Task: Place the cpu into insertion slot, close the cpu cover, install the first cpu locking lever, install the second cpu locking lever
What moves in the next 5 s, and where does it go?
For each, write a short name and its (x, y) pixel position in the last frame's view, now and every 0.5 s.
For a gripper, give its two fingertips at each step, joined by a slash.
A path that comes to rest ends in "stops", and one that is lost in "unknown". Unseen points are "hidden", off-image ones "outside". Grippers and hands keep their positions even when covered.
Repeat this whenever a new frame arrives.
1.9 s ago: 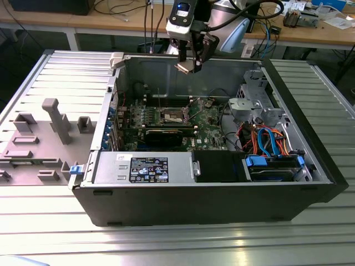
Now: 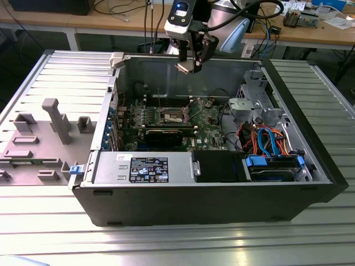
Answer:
gripper: (195, 72)/(183, 63) (194, 73)/(183, 64) (194, 74)/(183, 65) (194, 76)/(184, 66) (193, 78)/(184, 68) stops

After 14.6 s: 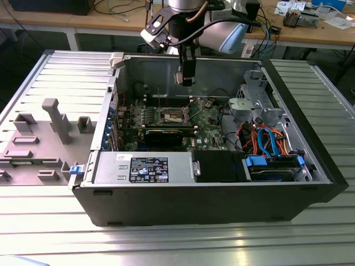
silver CPU chip: (184, 79) (184, 80) (183, 81) (183, 82) (183, 83) (182, 85) (181, 86) (180, 87) (179, 90) (178, 93) (177, 94)
gripper: (186, 86)/(185, 75) (186, 86)/(185, 75) (186, 87)/(184, 76) (185, 90)/(183, 79) (185, 91)/(183, 80) (185, 91)/(183, 80) (183, 92)/(182, 81) (182, 94)/(181, 83) (181, 96)/(180, 85) (180, 100)/(179, 89) (180, 101)/(178, 90)

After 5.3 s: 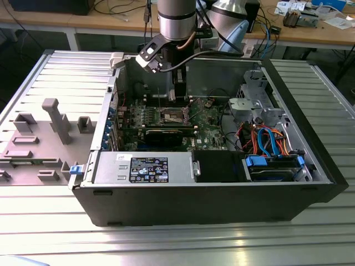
silver CPU chip: (177, 95) (177, 95) (177, 96) (177, 96) (177, 96) (177, 97) (177, 97) (177, 99) (176, 100) (176, 101) (175, 103)
gripper: (179, 102)/(178, 91) (179, 102)/(178, 91) (179, 103)/(178, 92) (179, 103)/(178, 92) (179, 103)/(178, 92) (179, 103)/(178, 92) (179, 105)/(178, 94) (179, 106)/(178, 95) (179, 107)/(178, 96) (179, 108)/(178, 97) (178, 110)/(177, 99)

